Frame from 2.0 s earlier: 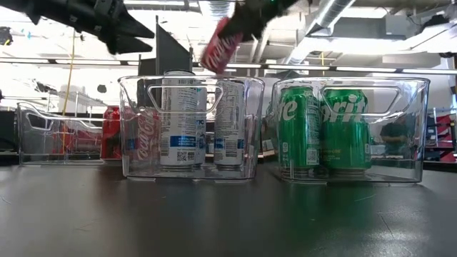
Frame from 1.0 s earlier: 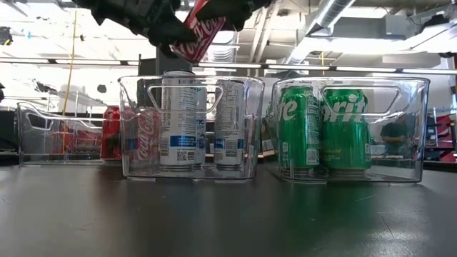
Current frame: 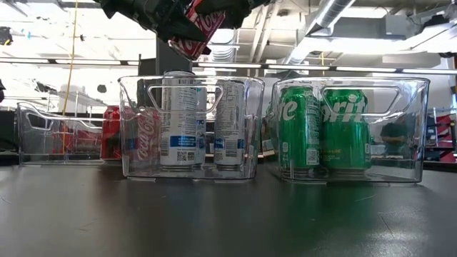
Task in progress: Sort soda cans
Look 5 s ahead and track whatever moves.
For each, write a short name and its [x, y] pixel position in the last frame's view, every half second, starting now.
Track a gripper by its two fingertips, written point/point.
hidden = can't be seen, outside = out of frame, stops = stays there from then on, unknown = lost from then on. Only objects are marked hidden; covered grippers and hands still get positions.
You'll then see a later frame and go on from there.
red Coca-Cola can: [198, 26] [175, 18] [159, 32] [143, 45] [137, 50] [137, 50] [137, 52] [135, 60] [132, 74] [122, 68] [110, 66]
left gripper: [208, 38]/[211, 51] [186, 30]/[187, 43] [172, 45]/[170, 57] [158, 60]/[153, 70] [154, 66]/[147, 76] [155, 67]/[148, 77] [156, 69]/[149, 79] [152, 73]/[146, 83] [147, 90]/[142, 97] [140, 78]/[127, 85] [128, 75]/[110, 79]
right gripper: [193, 11]/[201, 22] [192, 2]/[196, 17] [169, 7]/[175, 20] [145, 13]/[154, 22] [134, 15]/[145, 22] [133, 15]/[144, 23] [133, 16]/[144, 24] [144, 9]/[149, 15] [165, 8]/[169, 12] [176, 19]/[179, 24] [181, 27]/[183, 32]

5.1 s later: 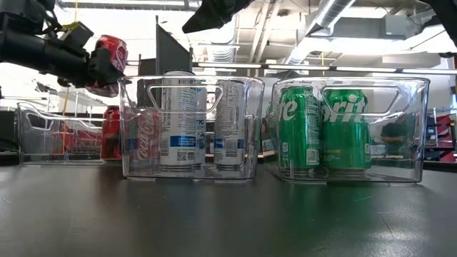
red Coca-Cola can: [107, 66] [102, 67] [96, 69] [97, 62] [101, 59] [107, 70] [113, 81] [114, 75] [116, 78] [119, 84] [120, 84]
left gripper: [125, 76]/[107, 79] [122, 80]/[104, 83] [119, 85]/[101, 87] [121, 76]/[105, 80] [124, 71]/[111, 77] [124, 82]/[114, 88] [128, 95]/[118, 101] [130, 87]/[120, 94] [131, 91]/[122, 97] [132, 98]/[123, 104] [133, 99]/[124, 104]
right gripper: [181, 28]/[184, 33] [182, 28]/[185, 33] [183, 29]/[186, 34] [169, 16]/[172, 20] [149, 11]/[151, 17] [129, 19]/[132, 24] [129, 14]/[132, 19] [130, 17]/[132, 21] [127, 26]/[129, 31] [124, 42]/[128, 46] [128, 39]/[134, 46]

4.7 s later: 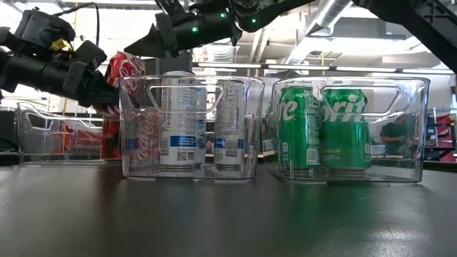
red Coca-Cola can: [120, 85] [120, 84] [119, 85] [119, 83] [117, 77] [116, 72] stops
left gripper: [133, 100]/[124, 105] [133, 99]/[124, 104] [132, 101]/[124, 105] [132, 99]/[124, 104] [131, 91]/[123, 98] [131, 85]/[123, 92] [131, 84]/[123, 92] [131, 87]/[123, 93] [131, 94]/[123, 97] [129, 99]/[116, 104] [129, 102]/[115, 107]
right gripper: [124, 49]/[129, 53] [131, 31]/[138, 41] [125, 49]/[136, 57] [121, 57]/[134, 65] [113, 63]/[127, 70] [107, 68]/[121, 74] [107, 67]/[121, 73] [107, 67]/[121, 73] [109, 67]/[121, 73] [112, 68]/[122, 74] [113, 69]/[122, 75]

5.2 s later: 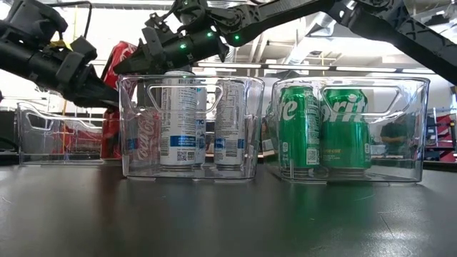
red Coca-Cola can: [119, 74] [119, 61] [128, 73] [136, 85] [141, 90] [142, 91] [144, 92] [147, 94] [148, 94] [146, 106] [144, 121]
left gripper: [129, 103]/[116, 109] [127, 111]/[117, 117] [124, 107]/[118, 117] [123, 88]/[120, 104] [129, 63]/[127, 78] [133, 57]/[131, 62] [142, 57]/[140, 60] [148, 61]/[147, 63] [149, 62]/[148, 64] [148, 72]/[146, 74] [145, 85]/[144, 87]
right gripper: [113, 70]/[122, 76] [112, 57]/[122, 63] [122, 69]/[130, 75] [131, 83]/[138, 87] [135, 89]/[143, 93] [136, 91]/[144, 94] [137, 92]/[145, 95] [139, 95]/[147, 98] [140, 96]/[148, 99] [136, 88]/[147, 93] [131, 79]/[146, 87]

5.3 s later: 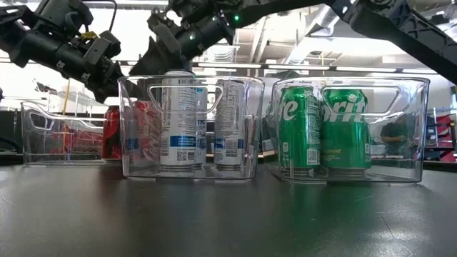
left gripper: [144, 93]/[142, 95] [143, 72]/[141, 74] [117, 53]/[106, 62] [90, 35]/[72, 50] outside outside outside outside outside outside outside
right gripper: [129, 74]/[145, 83] [141, 26]/[145, 36] outside outside outside outside outside outside outside outside outside

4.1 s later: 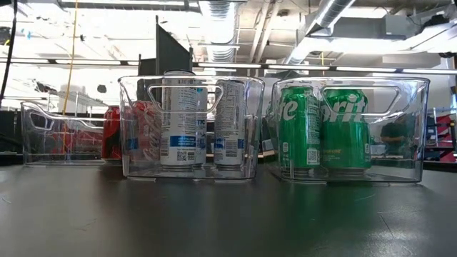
red Coca-Cola can: hidden hidden hidden hidden hidden [34, 50] [89, 65] [104, 90] [109, 112] [107, 124] [110, 126]
left gripper: outside outside outside outside outside outside [88, 71]/[93, 69] [103, 96]/[109, 93] [108, 118]/[115, 114] [104, 128]/[111, 124] [108, 121]/[114, 116]

